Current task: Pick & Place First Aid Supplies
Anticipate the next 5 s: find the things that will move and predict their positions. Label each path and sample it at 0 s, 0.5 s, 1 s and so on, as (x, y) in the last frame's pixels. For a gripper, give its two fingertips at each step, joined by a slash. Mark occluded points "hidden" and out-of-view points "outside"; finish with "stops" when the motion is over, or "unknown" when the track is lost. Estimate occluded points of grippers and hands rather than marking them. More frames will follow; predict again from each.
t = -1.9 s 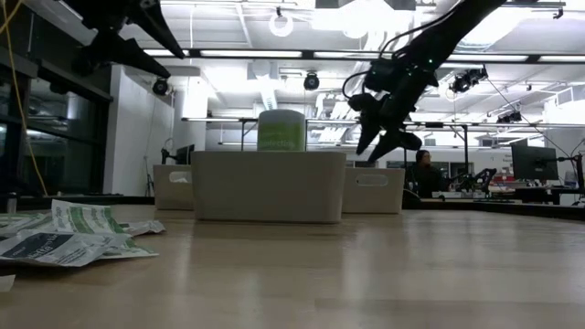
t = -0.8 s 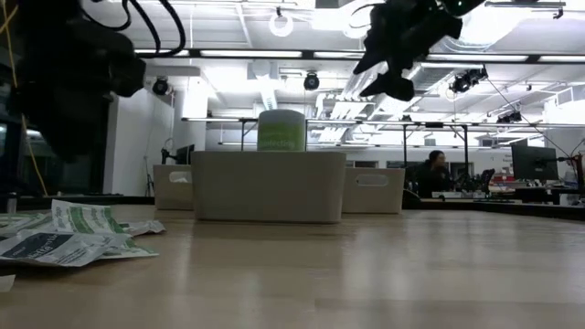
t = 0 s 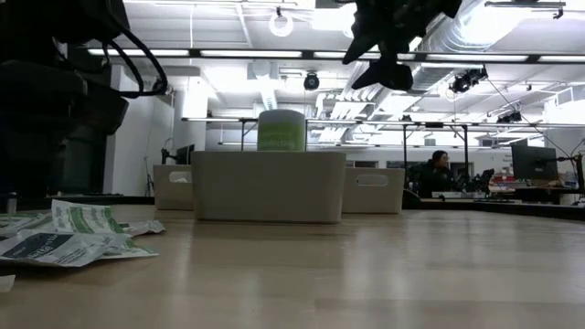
green and white wipe packet: (20, 220) (20, 220) (21, 219) (22, 219) (23, 214) (34, 196) (100, 144) (160, 115) (187, 124) hidden hidden
robot's left gripper: (30, 206)/(34, 199) (50, 206)/(54, 192) (43, 222)/(48, 207) (51, 221)/(56, 205) (52, 216)/(53, 212) (62, 195)/(62, 195) (120, 132)/(120, 132) (167, 99)/(167, 99) (189, 111)/(189, 111) (200, 143)/(200, 143) (196, 154)/(197, 154)
robot's right gripper: (345, 63)/(353, 86) (343, 56)/(352, 80) (341, 51)/(352, 76) (339, 46)/(352, 71) (339, 46)/(352, 71) (339, 46)/(352, 71) (338, 49)/(352, 72) (338, 52)/(351, 73) (339, 58)/(350, 75) (342, 61)/(352, 76) (345, 63)/(353, 77)

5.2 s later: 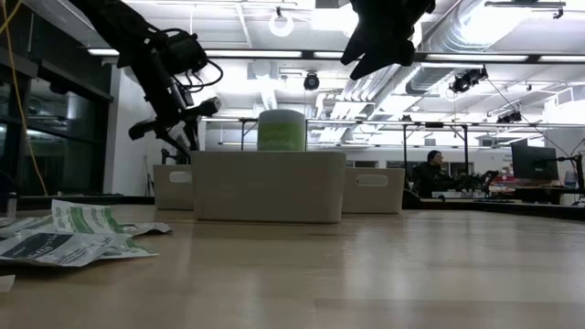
robot's left gripper: (192, 156)/(200, 153) (186, 135)/(198, 130) (159, 109)/(169, 102) (105, 121)/(112, 110) (20, 134)/(10, 117) outside outside outside outside outside outside
robot's right gripper: (345, 63)/(353, 77) (332, 45)/(339, 64) (281, 15)/(286, 36) (214, 16)/(220, 30) (185, 40)/(185, 40) (113, 74)/(113, 74) (56, 127)/(56, 127) (49, 150)/(49, 150) (40, 153)/(40, 153) (17, 156)/(17, 156) (23, 136)/(23, 136)

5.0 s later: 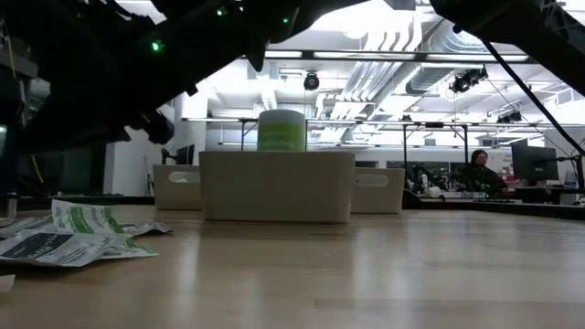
red and white packet: (3, 223) (3, 223) (4, 223) (5, 222) (5, 222) (8, 220) (11, 216) (13, 209) (16, 207) (35, 197) (91, 137)
flat white packet: (143, 228) (143, 228) (144, 228) (145, 228) (145, 228) (145, 228) (145, 228) (145, 228) (148, 228) (156, 229) (159, 229)
robot's left gripper: outside outside outside outside outside outside outside/(8, 196) outside/(17, 189) (0, 204)/(1, 204) (5, 204)/(5, 203) (74, 134)/(74, 134)
robot's right gripper: (26, 136)/(26, 136) (36, 172)/(36, 172) (52, 215)/(52, 215) (54, 222)/(54, 222) (54, 224)/(54, 224) (54, 225)/(54, 225) (55, 225)/(55, 225) (55, 226)/(55, 226) (54, 226)/(54, 226) (81, 95)/(81, 95) outside

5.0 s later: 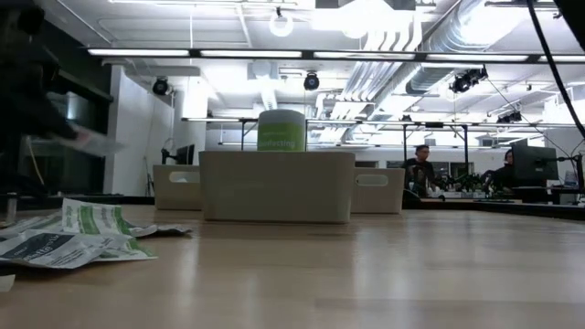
red and white packet: (88, 141) (132, 87) (189, 68) (232, 103) (274, 138) hidden hidden hidden hidden hidden hidden
robot's left gripper: (70, 139)/(70, 139) (111, 85)/(111, 85) (173, 66)/(173, 66) (224, 89)/(224, 89) (258, 132)/(258, 132) (247, 161)/(253, 155) (215, 123)/(224, 112) (120, 128)/(116, 118) (77, 170)/(52, 163) (58, 212)/(28, 216) (32, 235)/(16, 239)
robot's right gripper: outside (244, 2)/(244, 2) (255, 28)/(255, 28) (349, 40)/(349, 40) (390, 55)/(390, 55) (394, 54)/(394, 54) (406, 59)/(406, 59) (406, 59)/(406, 59) (406, 59)/(406, 59) (406, 59)/(406, 59) (409, 62)/(409, 62)

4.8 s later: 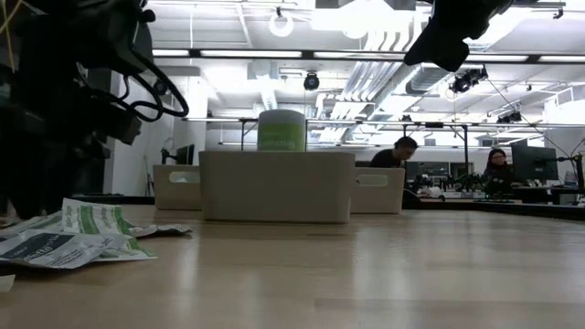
green and white wipe packet: (51, 221) (52, 220) (90, 189) (159, 126) (170, 137) (181, 148) (189, 155) (181, 151) (180, 167) (183, 179) (183, 179)
robot's left gripper: (38, 233)/(13, 238) (27, 237)/(24, 238) (94, 191)/(94, 191) (153, 132)/(153, 132) (183, 124)/(183, 124) (196, 152)/(196, 152) (188, 156)/(189, 156) (178, 155)/(189, 155) (168, 133)/(175, 132) (129, 151)/(134, 143) (44, 187)/(52, 171)

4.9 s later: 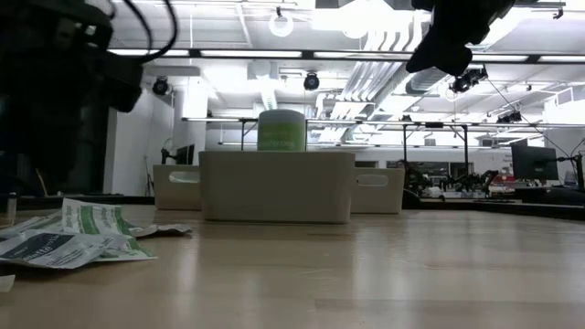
green and white wipe packet: (27, 228) (27, 228) (27, 228) (27, 226) (32, 227) (33, 228) (36, 227) (39, 225) (42, 222) (73, 169) (103, 115)
large green-striped white packet: (102, 231) (102, 231) (102, 231) (101, 230) (105, 232) (106, 232) (108, 232) (111, 233) (114, 233) (117, 234) (119, 235)
robot's left gripper: (61, 182)/(67, 169) (11, 189)/(30, 171) (22, 186)/(44, 168) (24, 223)/(62, 187) (29, 231)/(66, 194) (41, 221)/(76, 182) (46, 232)/(78, 196) (53, 226)/(54, 225) (54, 224)/(54, 223) (77, 155)/(77, 155) (132, 107)/(132, 107)
robot's right gripper: (409, 68)/(409, 68) (406, 70)/(406, 70) (406, 71)/(406, 71) (404, 74)/(404, 74) (404, 74)/(404, 74) (408, 105)/(408, 105) (404, 109)/(404, 109) (404, 107)/(404, 107) (413, 69)/(413, 69) stops

